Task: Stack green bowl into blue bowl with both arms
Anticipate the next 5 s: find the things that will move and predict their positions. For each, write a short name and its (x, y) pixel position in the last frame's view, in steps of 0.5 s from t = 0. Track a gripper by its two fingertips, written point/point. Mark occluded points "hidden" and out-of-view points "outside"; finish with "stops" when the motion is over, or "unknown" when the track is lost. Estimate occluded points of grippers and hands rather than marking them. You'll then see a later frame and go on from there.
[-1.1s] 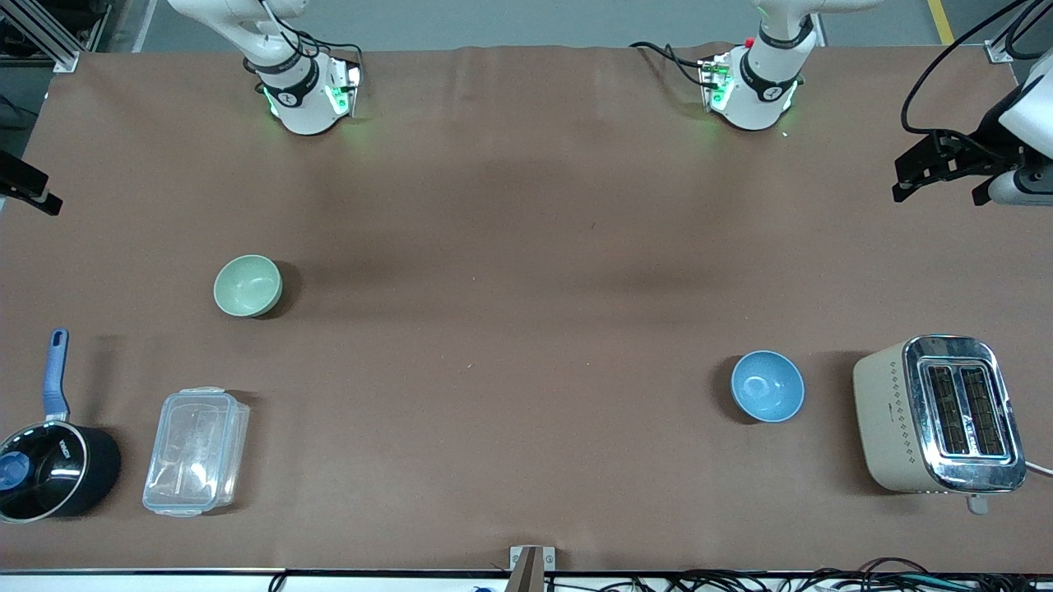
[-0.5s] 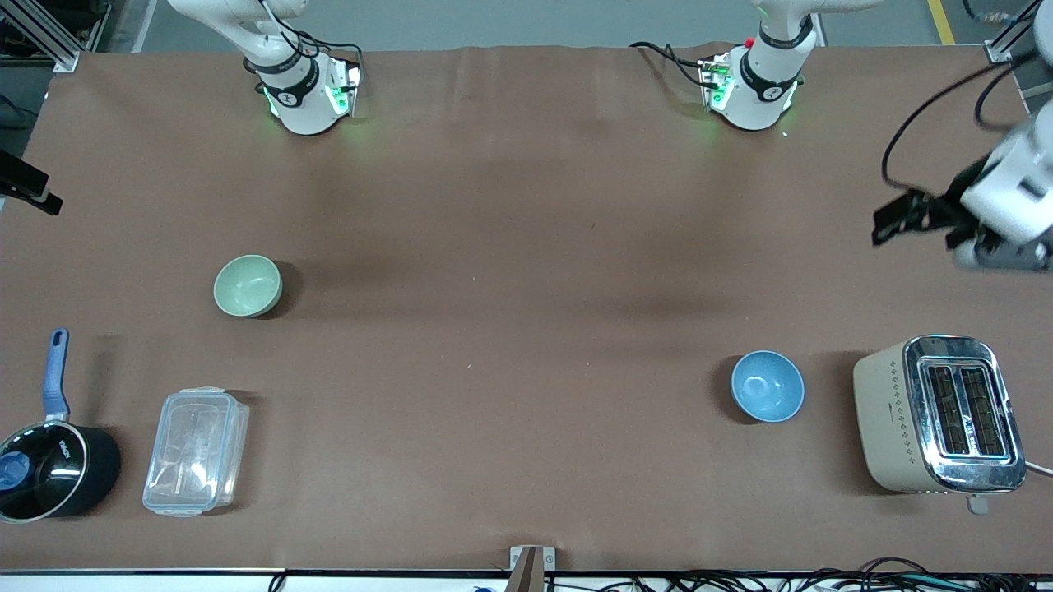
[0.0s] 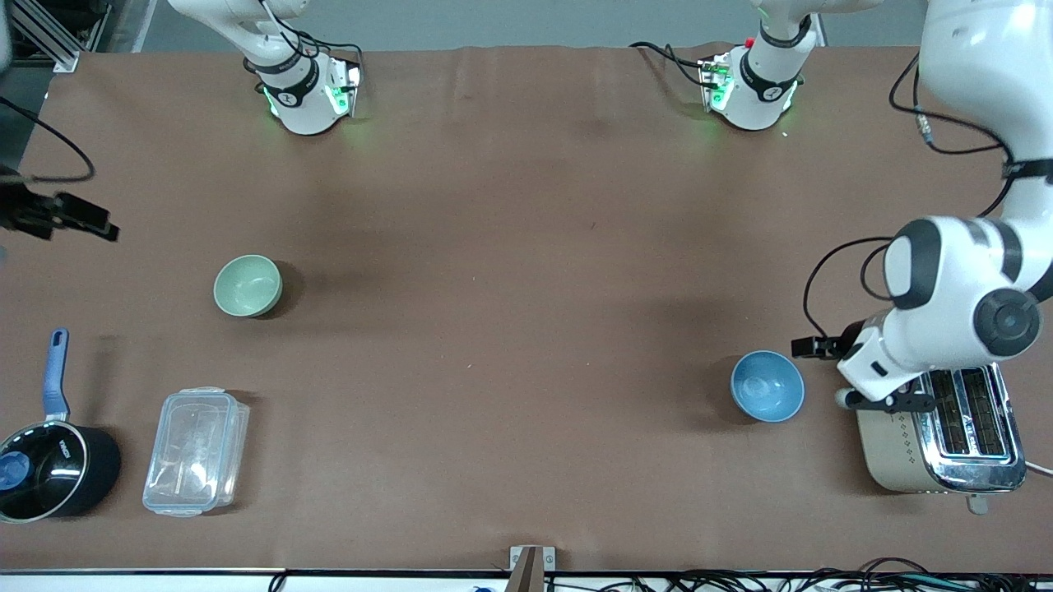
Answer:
green bowl: (247, 286) (247, 286) (247, 286) (245, 287) (249, 288) (316, 290) (384, 294) (453, 299) (502, 298) (511, 304) (508, 310)
blue bowl: (767, 386) (767, 386) (766, 387) (726, 382) (632, 366) (558, 338) (505, 319) stops
robot's left gripper: (798, 353)/(848, 355) (789, 374)/(829, 373) (786, 378)/(807, 377) (772, 393)/(774, 393) (653, 357)/(655, 357) (537, 316)/(540, 315) (528, 326)/(553, 325) (689, 357)/(744, 346) (854, 315)/(921, 312) (898, 255)/(972, 261) (918, 228)/(995, 235)
robot's right gripper: (55, 235)/(116, 237) (144, 278)/(192, 280) (193, 287)/(234, 289) (215, 292)/(235, 293) (206, 287)/(209, 287) (252, 284)/(255, 285) (349, 292)/(351, 293) (424, 295)/(427, 295) (474, 290)/(476, 290) (479, 300)/(481, 301) (476, 303)/(478, 303)

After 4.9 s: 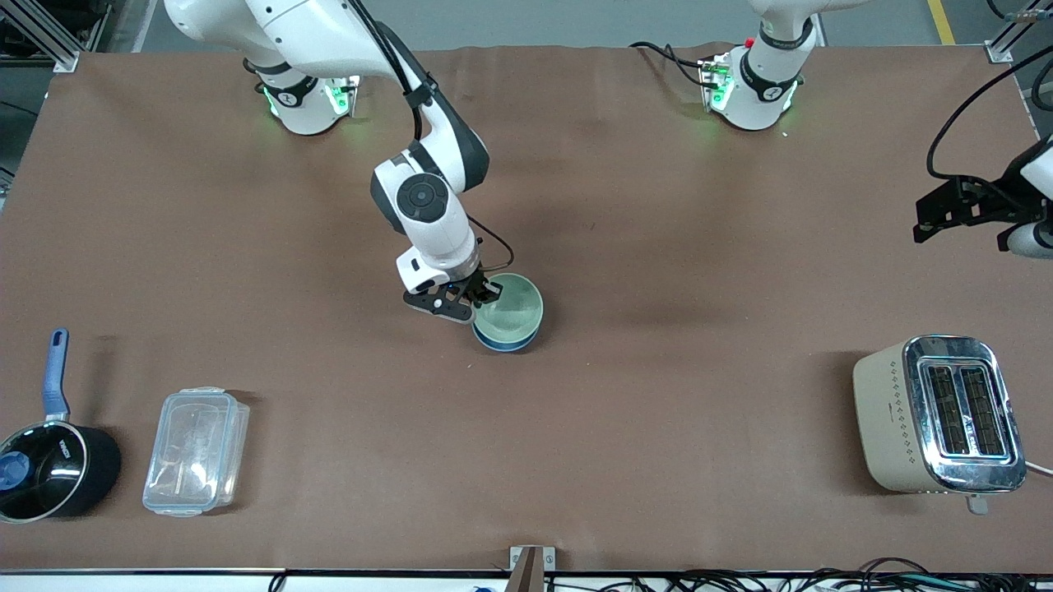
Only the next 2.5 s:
robot's left gripper: (919, 237)/(996, 245) (897, 206)/(973, 214) (883, 190)/(957, 197) stops
robot's right gripper: (476, 302)/(478, 303) (470, 304)/(481, 307) (365, 313)/(408, 328) (162, 256)/(217, 273) outside/(45, 207) outside/(28, 207)

